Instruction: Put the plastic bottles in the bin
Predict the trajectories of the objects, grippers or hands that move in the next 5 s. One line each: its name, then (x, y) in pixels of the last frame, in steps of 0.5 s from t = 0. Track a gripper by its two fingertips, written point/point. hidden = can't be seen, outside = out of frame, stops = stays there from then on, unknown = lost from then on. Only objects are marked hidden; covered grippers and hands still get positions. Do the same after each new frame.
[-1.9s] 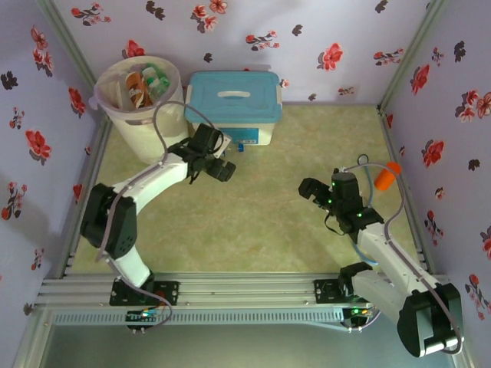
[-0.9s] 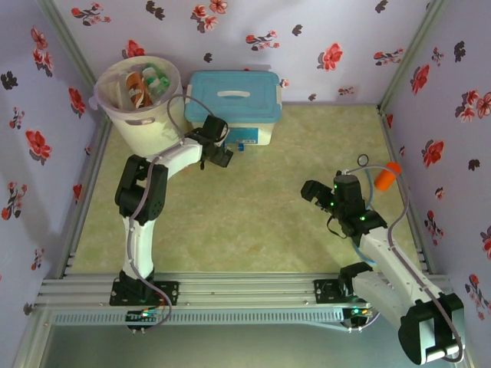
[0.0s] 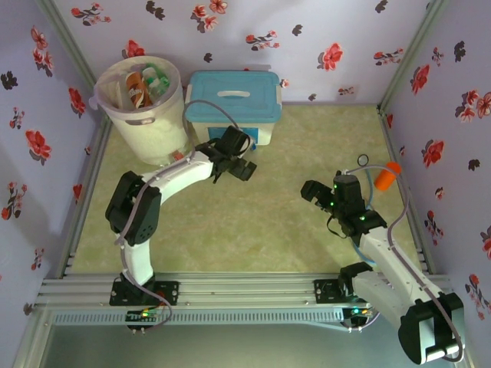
clear bottle with blue label and cap: (239, 156) (239, 156) (239, 157) (234, 166) (233, 167) (227, 156) (191, 109) (107, 72) (115, 82) (119, 86) (123, 90)
robot's left gripper: (225, 154)/(247, 168) (218, 152)/(240, 164) (222, 158)/(237, 167) (214, 163)/(235, 176) (222, 161)/(238, 172) (222, 158)/(234, 166) (186, 103)/(203, 108) (96, 69)/(112, 63) (111, 94)/(124, 88) (103, 90)/(127, 82) (114, 78)/(128, 75)

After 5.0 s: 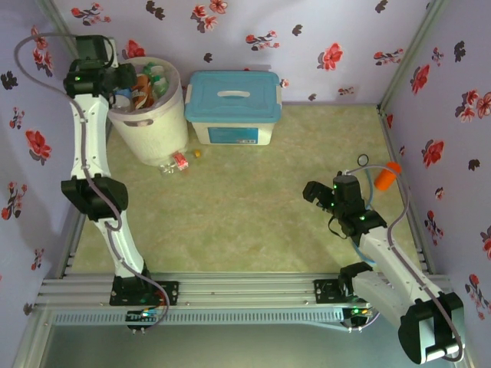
clear bottle with red label and yellow cap: (179, 161) (179, 161) (179, 161) (179, 161) (179, 161) (179, 161) (179, 161) (182, 164) (189, 160) (179, 109) (107, 68)
robot's left gripper: (113, 77)/(128, 75) (122, 83)/(132, 81) (126, 82)/(144, 79) (118, 79)/(149, 79) (166, 114)/(196, 130) (185, 155)/(204, 173) (171, 159)/(190, 175) (169, 162)/(183, 173) (178, 162)/(189, 172) (173, 114)/(190, 118) (104, 76)/(119, 72)

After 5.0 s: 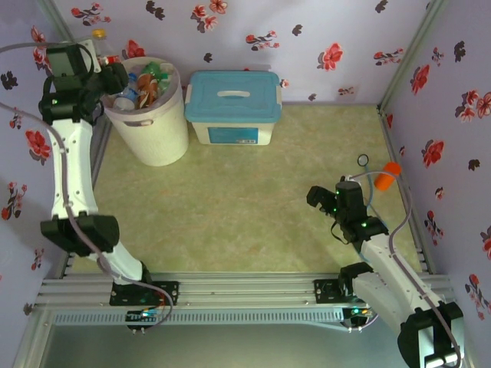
clear bottle with red label and yellow cap: (107, 68) (106, 72) (105, 75) (104, 78) (105, 79) (111, 84) stops
robot's left gripper: (104, 76)/(119, 72) (95, 84)/(108, 80) (94, 90)/(119, 85) (92, 83)/(117, 78) (100, 79)/(114, 75) (114, 82)/(127, 79) (104, 73)/(126, 68) (112, 110)/(144, 106) (129, 178)/(159, 175) (128, 180)/(155, 175) (132, 176)/(159, 172)
robot's right gripper: (315, 192)/(339, 203) (315, 192)/(339, 203) (314, 192)/(338, 203) (312, 192)/(335, 203) (312, 192)/(335, 203) (312, 191)/(335, 202) (312, 191)/(335, 202) (313, 180)/(338, 190) (328, 172)/(357, 177) (326, 178)/(354, 181) (335, 172)/(361, 177)

